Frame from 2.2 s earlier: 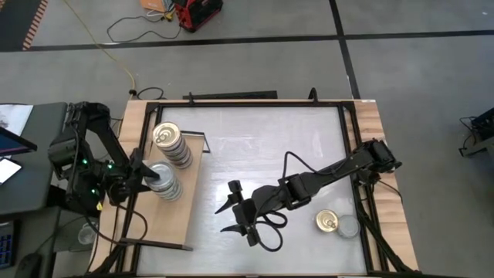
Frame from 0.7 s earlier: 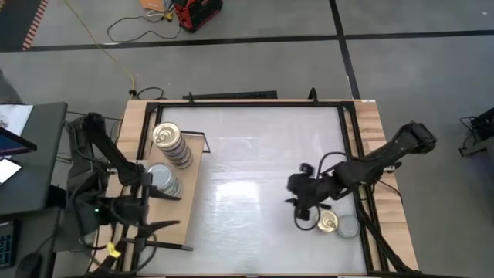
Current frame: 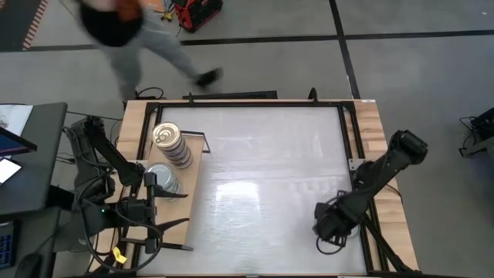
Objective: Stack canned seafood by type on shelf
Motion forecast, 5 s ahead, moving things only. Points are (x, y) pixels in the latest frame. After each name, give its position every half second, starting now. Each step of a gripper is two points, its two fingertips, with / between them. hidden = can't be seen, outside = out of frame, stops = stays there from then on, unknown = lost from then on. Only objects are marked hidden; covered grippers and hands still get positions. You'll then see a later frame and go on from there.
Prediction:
gold-lidded seafood can: hidden hidden hidden hidden (265, 187) (269, 185) (272, 168) (267, 165) (267, 165) hidden hidden
robot's left gripper: (189, 198)/(190, 218) (189, 197)/(190, 218) (187, 198)/(188, 219) (185, 204)/(185, 225) (184, 226)/(179, 246) (186, 220)/(182, 240) (186, 216)/(183, 235) (186, 210)/(184, 229) (186, 207)/(185, 226) (186, 204)/(185, 223) (198, 184)/(199, 201)
robot's right gripper: (339, 226)/(341, 214) (343, 228)/(345, 220) (316, 211)/(317, 205) (283, 187)/(283, 182) (271, 184)/(274, 175) (275, 175)/(275, 174) (284, 164)/(284, 163) (281, 168)/(282, 162) (271, 171)/(273, 154) (270, 175)/(272, 160) (274, 173)/(275, 163)

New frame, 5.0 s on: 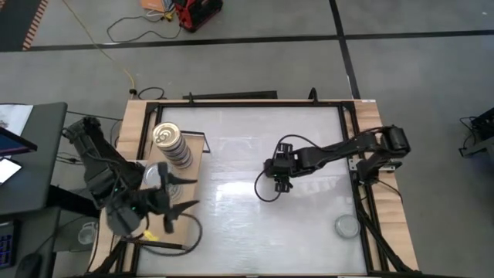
gold-lidded seafood can: hidden hidden (238, 173) (237, 175) (236, 176) (232, 173) (207, 160) (189, 156) (179, 160) (174, 154) (168, 143)
robot's left gripper: (198, 184)/(199, 201) (209, 167)/(211, 184) (225, 167)/(226, 187) (229, 167)/(230, 187) (231, 163)/(231, 178) (225, 166)/(226, 175) (199, 153)/(204, 165) (182, 152)/(189, 164) (168, 152)/(174, 164) (164, 149)/(169, 157) (158, 135)/(164, 146)
robot's right gripper: (274, 173)/(275, 163) (257, 170)/(258, 158) (245, 176)/(247, 163) (239, 178)/(241, 166) (239, 184)/(241, 171) (239, 187)/(242, 170) (254, 188)/(258, 166) (261, 181)/(266, 162) (262, 183)/(267, 165) (259, 186)/(265, 168) (256, 189)/(262, 170)

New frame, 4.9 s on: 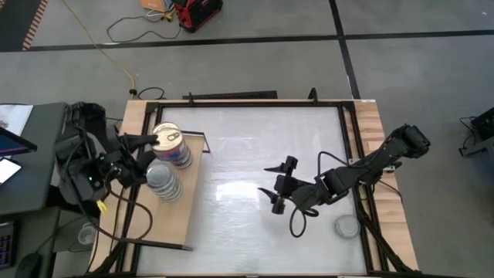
gold-lidded seafood can: (168, 144) (165, 138) (166, 135) (164, 128) (164, 124) (166, 124) (166, 124) (167, 126) (170, 129) stops
robot's left gripper: (159, 138)/(165, 148) (157, 132)/(163, 143) (157, 131)/(162, 139) (157, 125)/(161, 132) (157, 121)/(161, 128) (157, 119)/(162, 129) (157, 119)/(162, 129) (158, 121)/(163, 130) (163, 127)/(167, 135) stops
robot's right gripper: (259, 187)/(264, 169) (228, 182)/(234, 162) (209, 158)/(212, 137) (208, 156)/(210, 135) (200, 141)/(200, 121) (190, 127)/(191, 107) (188, 133)/(188, 110) (180, 138)/(180, 117) (181, 136)/(180, 118) (179, 142)/(178, 130) (179, 141)/(178, 131)

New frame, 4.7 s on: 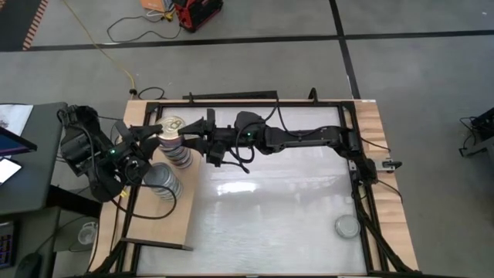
gold-lidded seafood can: (171, 131) (171, 131) (171, 128) (171, 129) (170, 134) (171, 130) (171, 127) (166, 126) (162, 127) (161, 125) (160, 129)
robot's left gripper: (164, 128)/(167, 136) (164, 128)/(168, 137) (165, 129)/(170, 143) (164, 141)/(170, 157) (155, 145)/(158, 172) (154, 143)/(154, 170) (153, 136)/(155, 164) (153, 133)/(160, 159) stops
robot's right gripper: (179, 141)/(178, 130) (179, 141)/(178, 130) (180, 137)/(179, 126) (180, 136)/(179, 124) (180, 142)/(179, 129) (181, 140)/(180, 127) (183, 137)/(183, 123) (177, 133)/(177, 121) (172, 136)/(172, 123) (170, 134)/(170, 121) (174, 140)/(171, 126)

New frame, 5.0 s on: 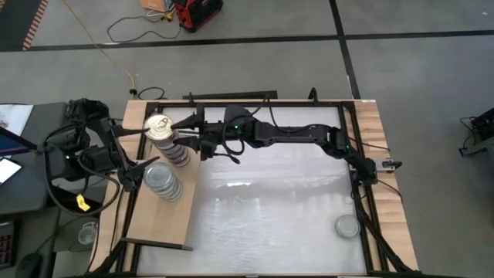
robot's left gripper: (152, 132)/(161, 157) (152, 131)/(161, 157) (158, 148)/(160, 175) (187, 182)/(184, 208) (187, 219)/(175, 241) (194, 203)/(186, 227) (203, 215)/(193, 237) (204, 210)/(195, 232) stops
robot's right gripper: (174, 140)/(171, 126) (174, 138)/(172, 125) (195, 140)/(191, 124) (240, 176)/(236, 162) (262, 205)/(256, 192) (257, 196)/(254, 184) (252, 208)/(250, 197) (281, 214)/(283, 205) (339, 225)/(345, 217) (348, 229)/(352, 224) (337, 226)/(341, 222)

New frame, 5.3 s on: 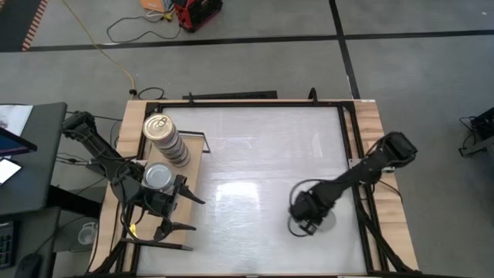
silver seafood can: (324, 220) hidden hidden (292, 193) (292, 193) (293, 192) (293, 192) hidden hidden (303, 182) (303, 182)
robot's left gripper: (204, 205)/(196, 229) (204, 205)/(196, 229) (204, 205)/(196, 229) (205, 203)/(197, 227) (205, 202)/(198, 226) (197, 215)/(186, 238) (190, 224)/(177, 247) (191, 219)/(180, 243) (192, 217)/(182, 241) (194, 214)/(184, 238) (194, 213)/(185, 237)
robot's right gripper: (316, 218)/(319, 213) (284, 195)/(286, 190) (302, 200)/(305, 193) (302, 188)/(308, 179) (299, 184)/(301, 180) (300, 187)/(302, 184) (303, 183)/(303, 183) (311, 172)/(312, 171) (310, 180)/(311, 178) (313, 195)/(313, 192) (310, 194)/(310, 189)

